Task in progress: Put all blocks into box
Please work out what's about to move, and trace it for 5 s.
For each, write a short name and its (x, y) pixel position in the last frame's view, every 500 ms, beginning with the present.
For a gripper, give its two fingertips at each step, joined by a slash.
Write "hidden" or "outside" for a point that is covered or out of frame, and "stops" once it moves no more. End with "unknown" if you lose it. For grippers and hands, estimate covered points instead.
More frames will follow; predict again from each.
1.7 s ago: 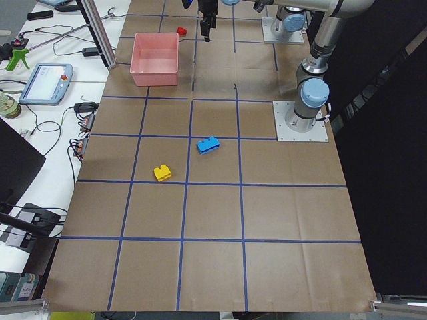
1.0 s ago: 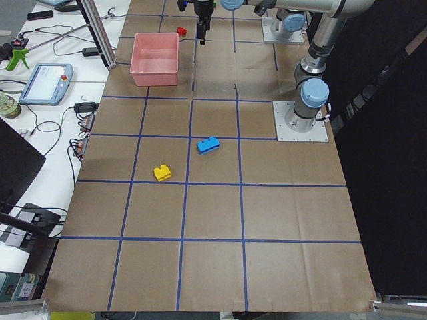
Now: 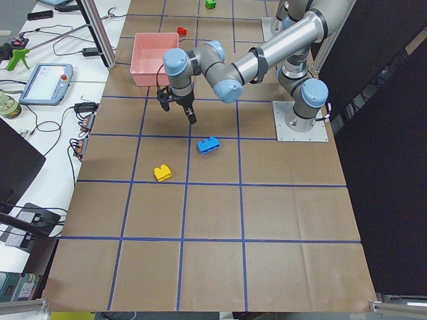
blue block: (208, 145) (208, 145) (208, 145) (208, 147) (193, 127) (168, 91) (156, 67) (150, 62) (149, 68) stops
robot's left gripper: (193, 123)/(187, 108) (202, 143)/(196, 129) (210, 151)/(204, 138) (210, 151)/(206, 141) (197, 138)/(197, 137) (170, 97)/(170, 96) (154, 58)/(155, 56) (152, 59)/(155, 53) (148, 76)/(153, 63) (155, 112)/(155, 96) (161, 146)/(159, 128)
robot's right gripper: outside outside outside outside outside outside outside outside (209, 3)/outside (210, 4)/outside (213, 4)/outside

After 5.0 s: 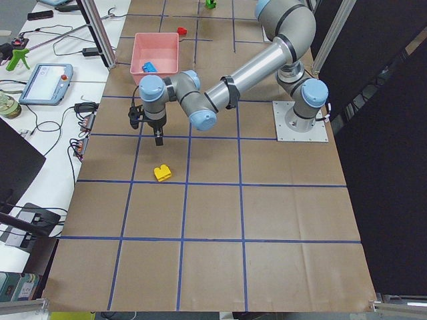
yellow block: (162, 173) (162, 173) (162, 173) (163, 173) (165, 173) (164, 169) (158, 132) (150, 91) (151, 75) (155, 65) (159, 60)
green block: (210, 4) (211, 4) (211, 4) (211, 3) (210, 2) hidden hidden hidden hidden hidden (175, 5)
robot's left gripper: (160, 144)/(159, 127) (159, 165)/(162, 147) (160, 176)/(159, 159) (162, 183)/(159, 167) (163, 183)/(161, 171) (161, 177)/(161, 173) (157, 158)/(157, 154) (146, 100)/(148, 97) (148, 67)/(150, 64) (152, 64)/(155, 60) (152, 63)/(161, 53)
robot's right gripper: (213, 4)/outside (214, 5)/outside (216, 8)/(211, 2) (214, 7)/(211, 3) (212, 5)/(210, 3) outside outside outside (177, 2)/outside (176, 5)/(176, 2) (175, 7)/(175, 4)

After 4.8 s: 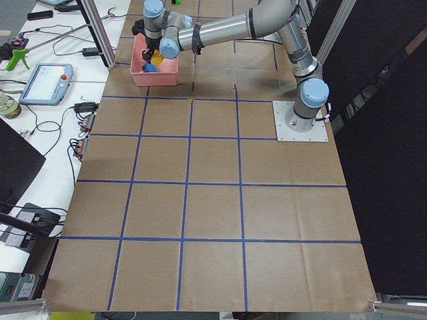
yellow block: (157, 59) (162, 62) (167, 65) (171, 67) stops
green block: (176, 1) (173, 12) (171, 23) (167, 34) (159, 44) (153, 51) stops
red block: hidden hidden hidden (181, 31) (181, 31) (181, 31) (181, 31) (181, 31) (181, 30) (178, 25) (174, 19)
robot's left gripper: (150, 63)/(157, 56) (156, 62)/(165, 50) (172, 58)/(180, 45) (192, 49)/(198, 35) (196, 51)/(201, 36) (198, 49)/(203, 34) stops
robot's right gripper: (176, 5)/(176, 2) (174, 12)/(175, 8) (171, 30)/(173, 27) (164, 39)/(166, 36) (156, 33)/(159, 25) (158, 16)/(160, 8) (172, 17)/(174, 9) (181, 28)/(183, 21) (183, 35)/(185, 28) (183, 34)/(184, 31) (175, 23)/(176, 20)

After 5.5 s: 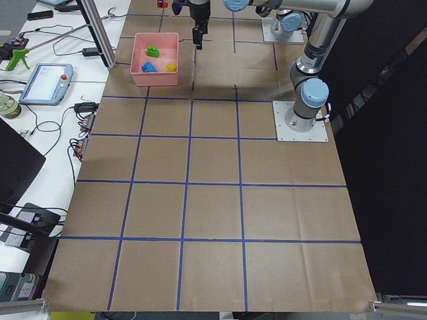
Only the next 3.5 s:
red block: (162, 4) (161, 27) (161, 47) (162, 59) (162, 64) stops
robot's right gripper: (163, 9)/(164, 6) (160, 31)/(162, 28) (162, 48)/(163, 43) (159, 33)/(163, 24) (169, 5)/outside outside outside outside

